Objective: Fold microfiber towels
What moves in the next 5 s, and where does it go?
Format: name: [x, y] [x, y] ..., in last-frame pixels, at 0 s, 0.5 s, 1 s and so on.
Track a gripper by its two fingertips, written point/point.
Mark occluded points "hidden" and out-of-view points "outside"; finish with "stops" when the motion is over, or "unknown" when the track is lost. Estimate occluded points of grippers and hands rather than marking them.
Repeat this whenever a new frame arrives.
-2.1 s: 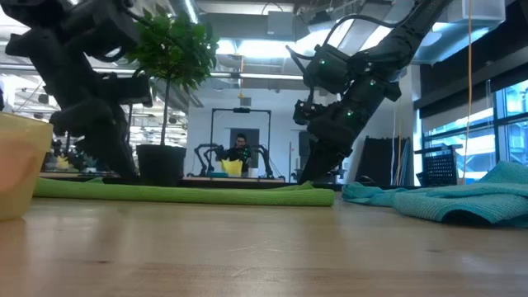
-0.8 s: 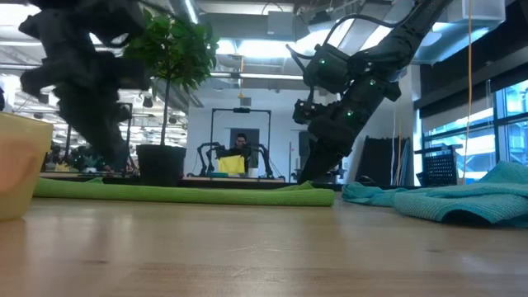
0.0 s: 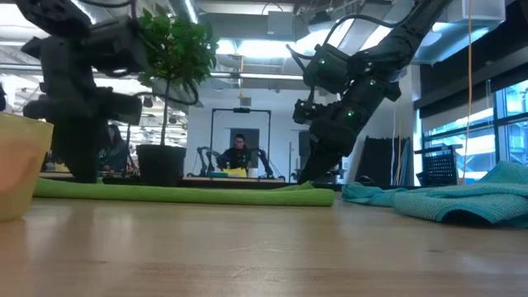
green microfiber towel: [183, 193] [191, 193] [204, 193] [217, 195] [229, 197] stops
robot's left gripper: [91, 191]/[91, 191] [106, 197]/[106, 197] [127, 193]/[127, 193] [151, 181]/[151, 181] [172, 161]/[172, 160] [173, 148]/[171, 147] [202, 100]/[196, 96] [210, 81]/[199, 72] [228, 115]/[211, 107] [245, 154]/[216, 160] [254, 158]/[226, 166]
robot's right gripper: [300, 184]/[301, 184] [307, 189]/[307, 189] [313, 193]/[312, 193] [324, 198]/[323, 199] [331, 195]/[328, 198] [319, 170]/[315, 177] [312, 163]/[307, 171] [308, 166]/[305, 172] stops

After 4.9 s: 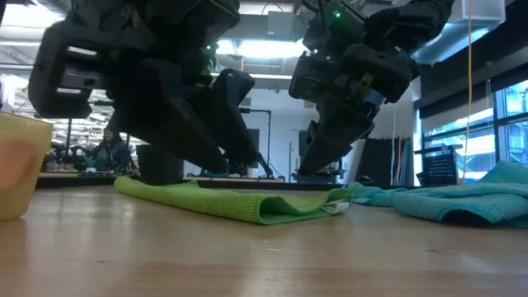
green microfiber towel: [231, 200] [231, 200] [231, 200] [228, 198] [213, 184] [194, 171] [180, 164] stops
robot's left gripper: [251, 159]/[222, 167] [252, 203]/[223, 218] [249, 216]/[228, 228] [237, 224]/[237, 225] [196, 163]/[196, 163] [169, 115]/[169, 115] [164, 120]/[164, 120] [161, 120]/[161, 120] [165, 121]/[165, 121] [170, 121]/[170, 121] [170, 121]/[170, 121]
robot's right gripper: [306, 166]/[302, 172] [305, 166]/[301, 172] [305, 166]/[301, 172] [307, 142]/[302, 146] [308, 111]/[299, 112] [303, 97]/[291, 98] [245, 136]/[239, 131] [237, 124]/[228, 145] [242, 146]/[235, 158] [239, 175]/[239, 178] [226, 204]/[229, 192]

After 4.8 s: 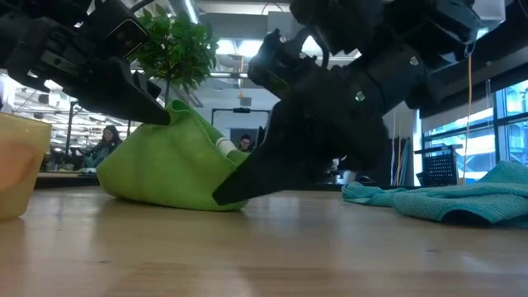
green microfiber towel: [180, 165] [177, 167] [170, 167] [188, 152] [225, 129] [256, 111] [264, 122] [264, 132] stops
robot's left gripper: [170, 121]/[170, 121] [164, 129]/[164, 129] [138, 129]/[138, 129] [176, 112]/[176, 112] [222, 53]/[222, 53] [229, 26]/[229, 26] [210, 57]/[210, 57] [207, 28]/[204, 26] [260, 69]/[260, 71] [281, 78]/[284, 93] [280, 73]/[286, 88]
robot's right gripper: [218, 196]/[221, 190] [229, 201]/[230, 192] [224, 171]/[224, 168] [245, 119]/[246, 119] [271, 54]/[271, 54] [293, 27]/[293, 27] [285, 34]/[285, 34] [269, 48]/[269, 48] [270, 54]/[270, 54] stops

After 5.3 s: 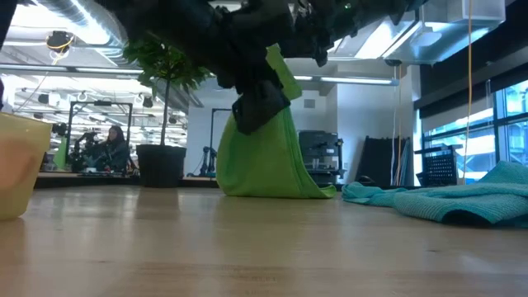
green microfiber towel: [264, 136] [260, 136] [255, 134] [253, 128] [238, 120] [214, 129] [221, 165] [232, 179] [240, 189] stops
robot's left gripper: [280, 86]/[286, 101] [269, 104]/[275, 119] [263, 97]/[264, 99] [228, 57]/[228, 57] [177, 63]/[177, 63] [96, 88]/[96, 88] [151, 102]/[151, 102] [173, 99]/[154, 96] [211, 135]/[195, 138] [205, 142]/[188, 146] [203, 145]/[185, 148]
robot's right gripper: [270, 54]/[270, 54] [270, 54]/[270, 55] [271, 57]/[271, 57] [274, 56]/[274, 56] [289, 57]/[289, 58] [303, 97]/[303, 98] [261, 129]/[261, 129] [251, 132]/[251, 132] [263, 153]/[264, 153] [274, 189]/[275, 189] [283, 154]/[283, 154]

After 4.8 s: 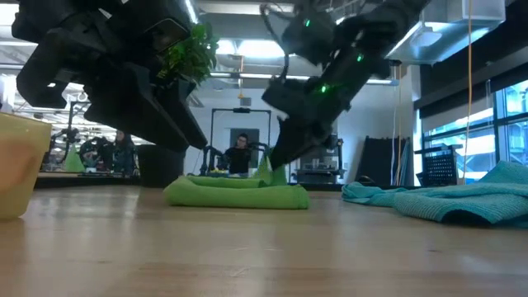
robot's left gripper: [203, 145]/[185, 148] [203, 145]/[186, 148] [203, 145]/[187, 148] [221, 145]/[217, 153] [250, 175]/[245, 185] [256, 178]/[252, 191] [256, 178]/[252, 191] [256, 180]/[253, 192] [257, 189]/[255, 195] [244, 159]/[244, 159] [226, 162]/[226, 163]
robot's right gripper: [270, 168]/[270, 168] [290, 158]/[290, 158] [278, 171]/[284, 171] [276, 162]/[287, 163] [278, 162]/[289, 162] [279, 146]/[288, 148] [295, 132]/[297, 134] [290, 147]/[290, 147] [277, 198]/[277, 198] [282, 206]/[282, 206] [282, 207]/[282, 207]

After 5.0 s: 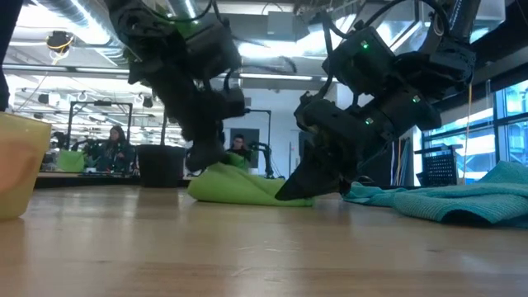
robot's left gripper: [226, 162]/[226, 163] [222, 127]/[224, 135] [221, 132]/[217, 138] [225, 101]/[221, 106] [208, 107]/[204, 107] [203, 130]/[196, 131] [212, 160]/[204, 165] [215, 158]/[207, 163] [213, 163]/[208, 167] [217, 174]/[214, 178] [212, 197]/[207, 201]
robot's right gripper: [282, 207]/[282, 207] [281, 206]/[281, 206] [274, 167]/[275, 168] [254, 129]/[255, 132] [249, 126]/[250, 128] [277, 116]/[278, 117] [280, 126]/[281, 127] [269, 127]/[270, 128] [267, 165]/[269, 166] [276, 177]/[279, 177] [294, 189]/[297, 188]

